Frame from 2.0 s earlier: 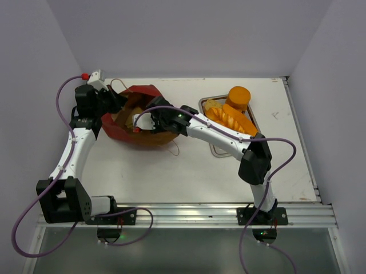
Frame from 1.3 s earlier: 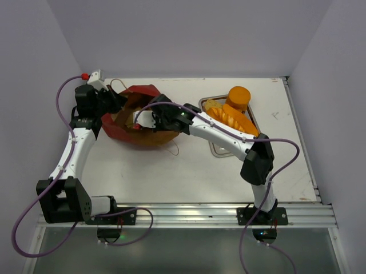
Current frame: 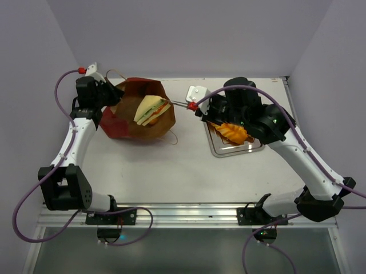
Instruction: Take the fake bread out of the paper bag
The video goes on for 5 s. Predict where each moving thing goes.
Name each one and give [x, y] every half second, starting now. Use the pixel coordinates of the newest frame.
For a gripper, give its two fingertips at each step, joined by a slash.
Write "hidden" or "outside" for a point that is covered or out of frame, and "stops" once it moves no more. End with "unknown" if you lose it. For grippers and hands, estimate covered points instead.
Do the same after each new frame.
triangular fake sandwich: [152, 110] [175, 91] [204, 86] [231, 86] [234, 76] [235, 88] [236, 92] stops
metal tongs: [200, 108] [226, 98] [244, 94] [256, 91] [256, 87] [254, 107] [254, 114] [254, 115] [254, 115] [255, 116] [250, 118]
robot's right gripper: [200, 111]/[201, 107] [224, 102]/[226, 98] [250, 98]/[253, 95] [259, 99]/[262, 97] [261, 95]/[264, 93] [260, 115]/[263, 113] [260, 122]/[263, 120] [259, 122]/[262, 120] [258, 123]/[263, 120] [258, 122]/[264, 118] [254, 121]/[261, 116]

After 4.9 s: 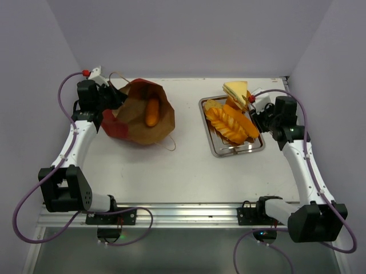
red paper bag: [138, 112] [142, 116] [144, 116] [144, 116] [146, 119] [148, 121] [150, 121] [151, 121] stops
smooth long orange bread roll: [152, 111] [152, 113] [152, 112] [154, 111] hidden [158, 117] [160, 117] [162, 118] stops
metal tongs: [255, 116] [228, 127] [195, 138] [169, 131] [168, 132] [174, 135] [177, 136] stops
robot's left gripper: [127, 96]/[127, 96] [131, 104]/[131, 104] [134, 107]/[134, 107] [139, 104]/[139, 104] [139, 106]/[139, 106] [142, 108]/[142, 108] [143, 105]/[143, 105] [145, 105]/[145, 105] [145, 105]/[145, 105] [147, 105]/[147, 105] [148, 106]/[148, 106]
robot's right gripper: [256, 121]/[262, 117] [228, 132]/[231, 124] [199, 142]/[199, 134] [177, 133]/[179, 126] [177, 137]/[180, 129] [173, 142]/[179, 136] [176, 136]/[183, 133] [173, 138]/[181, 136] [174, 138]/[182, 136] [174, 137]/[183, 135] [174, 136]/[184, 134]

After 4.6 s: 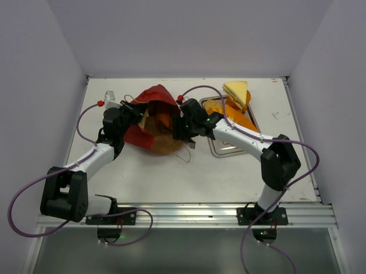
red paper bag: [153, 120] [153, 120] [154, 119] [154, 119] [156, 117] [156, 113] [155, 109] [151, 106] [149, 104] stops
smooth long orange bread roll: [164, 116] [164, 116] [164, 116] [164, 115] [164, 116] [164, 117] [171, 116] [192, 119] [208, 127] [218, 141] [223, 141]
metal tongs: [178, 134] [178, 135] [177, 135] [179, 134] [186, 131] [195, 134] [209, 136] [233, 142] [249, 150] [256, 158] [258, 159]
robot's left gripper: [147, 105]/[147, 105] [149, 106]/[149, 106] [149, 106]/[149, 106] [149, 106]/[149, 106] [147, 102]/[147, 102] [145, 99]/[145, 99] [144, 93]/[144, 93] [140, 92]/[140, 92] [132, 90]/[132, 90] [128, 89]/[128, 89] [128, 91]/[128, 91]
robot's right gripper: [174, 137]/[183, 135] [173, 136]/[183, 134] [172, 138]/[182, 136] [176, 135]/[182, 135] [183, 133]/[188, 132] [193, 135]/[198, 133] [205, 140]/[209, 135] [231, 142]/[235, 136] [247, 156]/[251, 150] [252, 163]/[256, 157] [256, 163]/[261, 157]

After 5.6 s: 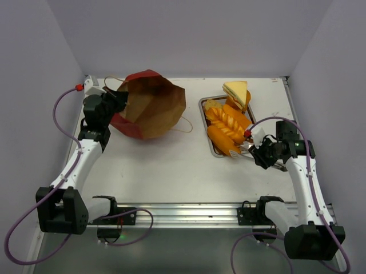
red paper bag: [149, 106] [149, 106] [149, 106] [149, 106] [149, 106] [148, 105] [145, 103] [142, 100] [139, 96] stops
metal tongs: [259, 159] [259, 159] [258, 159] [258, 158] [256, 156] [246, 151] [228, 148] [214, 145] [204, 145] [199, 146] [198, 150]
robot's left gripper: [127, 92]/[127, 92] [127, 93]/[127, 93] [127, 93]/[127, 93] [127, 94]/[127, 94] [127, 93]/[127, 93] [128, 95]/[128, 95] [122, 91]/[122, 91] [117, 85]/[118, 80] [107, 79]/[115, 69] [98, 80]/[111, 70] [88, 74]/[104, 66]
robot's right gripper: [256, 162]/[261, 157] [256, 163]/[262, 156] [255, 163]/[261, 156] [255, 164]/[262, 156] [253, 163]/[260, 155] [248, 154]/[253, 147] [228, 155]/[231, 147] [212, 151]/[214, 143] [202, 150]/[204, 144] [198, 151]/[202, 145] [197, 158]/[203, 151]

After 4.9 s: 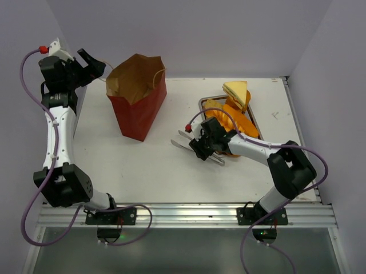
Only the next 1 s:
robot's left gripper: [88, 73]/[104, 64] [96, 90]/[112, 83] [103, 105]/[120, 103]
robot's right gripper: [197, 156]/[203, 149] [196, 163]/[205, 150] [205, 132]/[220, 116]

